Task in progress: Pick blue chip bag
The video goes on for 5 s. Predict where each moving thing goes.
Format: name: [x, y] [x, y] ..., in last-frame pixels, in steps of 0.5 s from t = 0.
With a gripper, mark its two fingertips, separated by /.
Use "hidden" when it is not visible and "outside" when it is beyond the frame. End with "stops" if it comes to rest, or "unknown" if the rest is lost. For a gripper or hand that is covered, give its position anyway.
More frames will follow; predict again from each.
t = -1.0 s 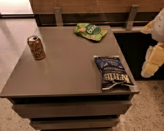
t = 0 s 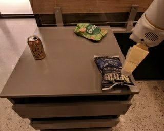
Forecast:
blue chip bag: [114, 72] [114, 72] [114, 72] [114, 72] [115, 71] [115, 70] [116, 69] [115, 67] [114, 59] [114, 54] [114, 51]
robot gripper: [125, 74]/[130, 37] [110, 77]/[123, 46] [102, 80]/[117, 54] [98, 83]/[113, 59] [99, 82]/[114, 62] [104, 76]/[111, 67] [106, 74]/[110, 69] [106, 71]/[110, 67] [106, 62]/[109, 58] [105, 58]/[109, 54] [106, 55]/[110, 50]

